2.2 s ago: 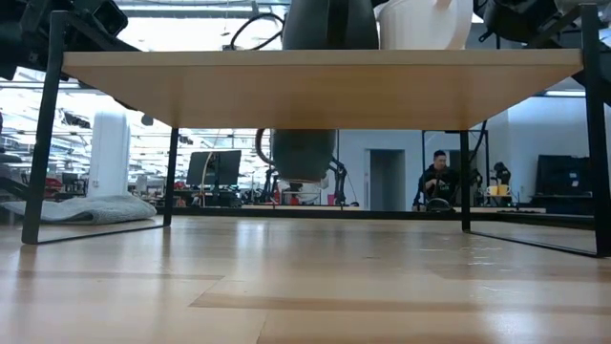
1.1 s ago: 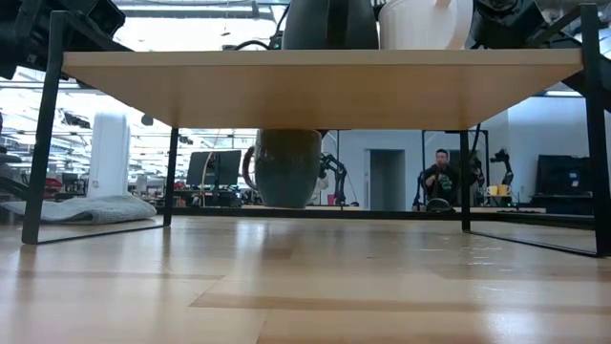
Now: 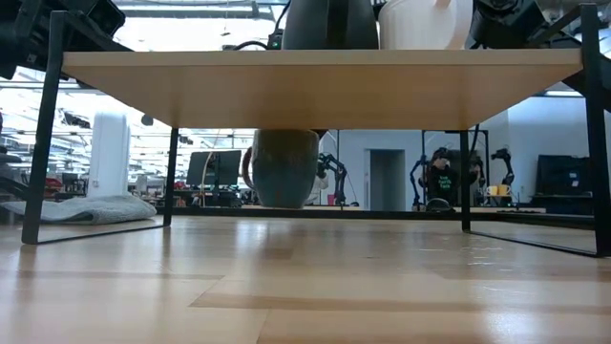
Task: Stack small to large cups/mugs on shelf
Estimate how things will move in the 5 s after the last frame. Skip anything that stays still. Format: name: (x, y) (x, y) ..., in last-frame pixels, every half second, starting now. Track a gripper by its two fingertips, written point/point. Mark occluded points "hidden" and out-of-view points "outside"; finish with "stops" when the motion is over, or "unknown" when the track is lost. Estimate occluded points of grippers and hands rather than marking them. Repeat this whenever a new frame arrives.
teal and brown glazed mug: (282, 167) (282, 169) (267, 182) stops
left gripper: (153, 111)/(162, 73) (153, 111)/(162, 73) (153, 111)/(162, 73) (153, 111)/(162, 73) (153, 111)/(162, 73) (153, 111)/(162, 73) (153, 111)/(162, 73) (153, 111)/(162, 71) (144, 111)/(157, 59) (137, 113)/(149, 47) (136, 113)/(148, 45)
right gripper: (287, 152)/(298, 155) (287, 154)/(298, 157) (284, 167)/(295, 170) (283, 168)/(295, 171) (278, 169)/(296, 172) (272, 166)/(297, 170) (270, 161)/(295, 163) (289, 105)/(311, 109) (335, 49)/(355, 54) outside outside

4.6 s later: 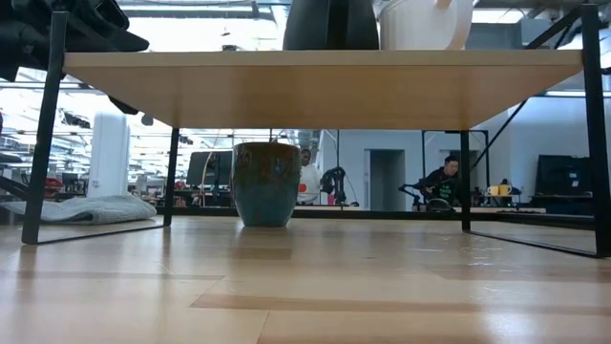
left gripper: (136, 113)/(148, 45) (136, 113)/(148, 45) (159, 75)/(150, 31) (178, 63)/(168, 39) (191, 96)/(198, 85) (206, 137)/(213, 135) (216, 153)/(222, 153) (222, 153)/(231, 152) (227, 150)/(241, 149) (230, 152)/(247, 149) (232, 159)/(249, 155)
right gripper: outside outside outside (450, 54)/(461, 65) (455, 54)/(465, 69) (455, 54)/(465, 69) (457, 56)/(467, 71) (465, 67)/(475, 77) (476, 80)/(485, 87) (484, 90)/(494, 96) (489, 95)/(500, 100)

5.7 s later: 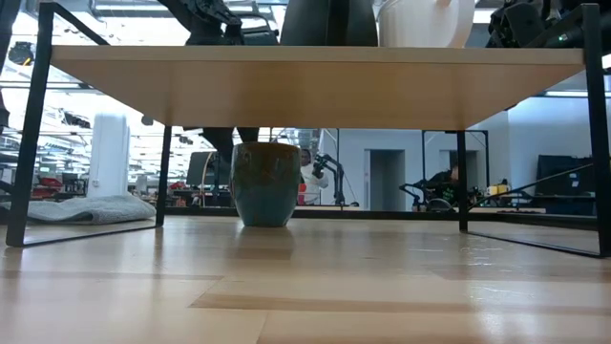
teal and brown glazed mug: (266, 183) (271, 183) (271, 183) (273, 183) (274, 183) (275, 183) (275, 183) (277, 183) (285, 183) (286, 183) (283, 180)
left gripper: (234, 169)/(251, 162) (221, 167)/(243, 161) (229, 167)/(251, 161) (234, 169)/(255, 163) (239, 171)/(258, 165) (242, 173)/(260, 167) (243, 173)/(260, 167) (247, 174)/(258, 169) (251, 176)/(261, 172) (252, 176)/(262, 172) (248, 170)/(259, 167)

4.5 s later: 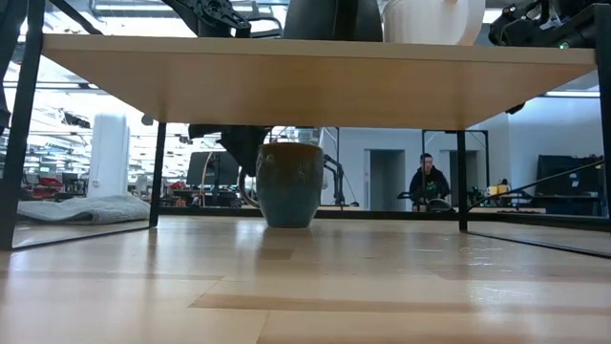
teal and brown glazed mug: (286, 183) (283, 180) (283, 166) (279, 137) (265, 82) (248, 30) (236, 5) (226, 1) (223, 5) (225, 3) (219, 3)
left gripper: (252, 176)/(262, 172) (248, 170)/(259, 167) (249, 155)/(260, 153) (247, 125)/(259, 123) (231, 72)/(243, 70) (208, 34)/(223, 29) (192, 13)/(208, 9) (176, 2)/(194, 0) (161, 6)/(184, 0) (165, 15)/(188, 9) (155, 12)/(179, 6)

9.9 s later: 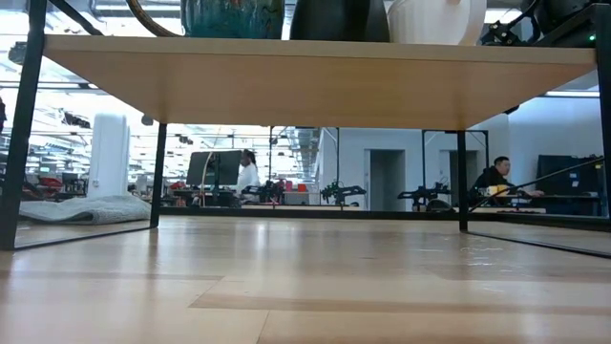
teal and brown glazed mug: (226, 4) (226, 4) (226, 4) (226, 4) (225, 4) (220, 5) (226, 5) (224, 14) (211, 25) (218, 21) (226, 16)

